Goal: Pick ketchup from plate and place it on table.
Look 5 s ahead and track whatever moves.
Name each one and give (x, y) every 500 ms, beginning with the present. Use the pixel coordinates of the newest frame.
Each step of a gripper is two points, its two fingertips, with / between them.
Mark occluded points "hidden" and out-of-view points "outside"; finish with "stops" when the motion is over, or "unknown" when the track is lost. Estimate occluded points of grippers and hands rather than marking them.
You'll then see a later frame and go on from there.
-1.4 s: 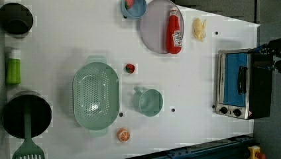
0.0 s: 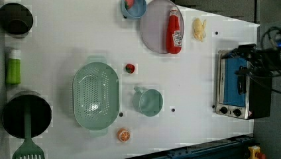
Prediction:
red ketchup bottle: (174, 32) (174, 32) (174, 32) (174, 32) (174, 32) (173, 31) (176, 30) (195, 34) (242, 42) (232, 63) (194, 86)
black robot gripper: (223, 56)/(235, 73) (204, 52)/(218, 62) (190, 47)/(204, 52) (178, 43)/(192, 48) (170, 39)/(182, 43) (164, 35)/(173, 37) (166, 34)/(174, 36) (186, 37)/(193, 38) (231, 43)/(237, 45) (221, 64)/(228, 65) (185, 87)/(191, 87)

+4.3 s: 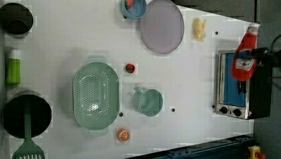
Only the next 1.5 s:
red ketchup bottle: (246, 54) (207, 78) (190, 85) (185, 81)
black robot gripper: (234, 55)/(241, 57) (198, 79)/(204, 79) (181, 86)/(188, 87) (188, 72)/(200, 77)

